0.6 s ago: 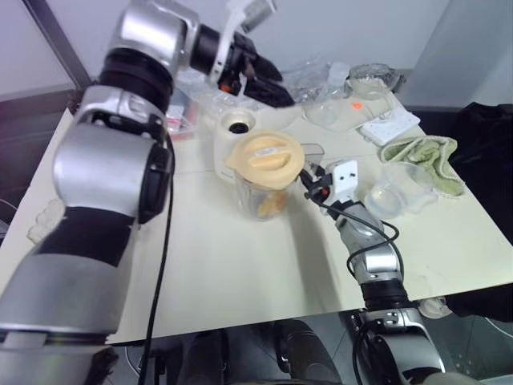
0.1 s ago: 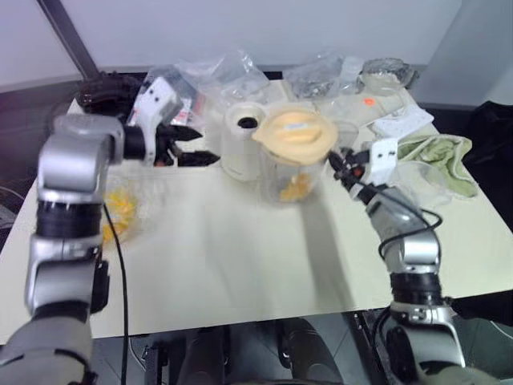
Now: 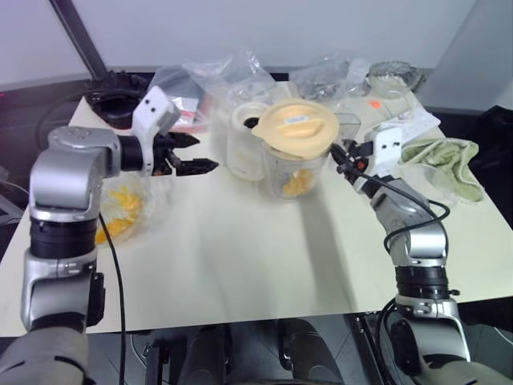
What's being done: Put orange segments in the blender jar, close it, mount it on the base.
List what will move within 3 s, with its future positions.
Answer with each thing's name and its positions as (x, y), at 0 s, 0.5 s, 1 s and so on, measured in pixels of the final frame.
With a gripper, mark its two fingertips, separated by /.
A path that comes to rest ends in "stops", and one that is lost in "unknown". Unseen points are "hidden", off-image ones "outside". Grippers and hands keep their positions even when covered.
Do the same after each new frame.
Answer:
clear blender jar with orange lid: (297, 147) (277, 104) (256, 61) (252, 58) (257, 64) stops
left gripper: (219, 164)/(200, 141) (214, 167)/(192, 146) (209, 169)/(183, 150) (207, 166)/(178, 148) (207, 163)/(178, 146) (211, 163)/(182, 146) (215, 163)/(187, 146)
right gripper: (332, 144)/(343, 140) (314, 101)/(324, 96) (295, 57)/(305, 51) (291, 57)/(300, 51) (295, 64)/(304, 57) (294, 75)/(307, 63) (293, 87)/(311, 71)

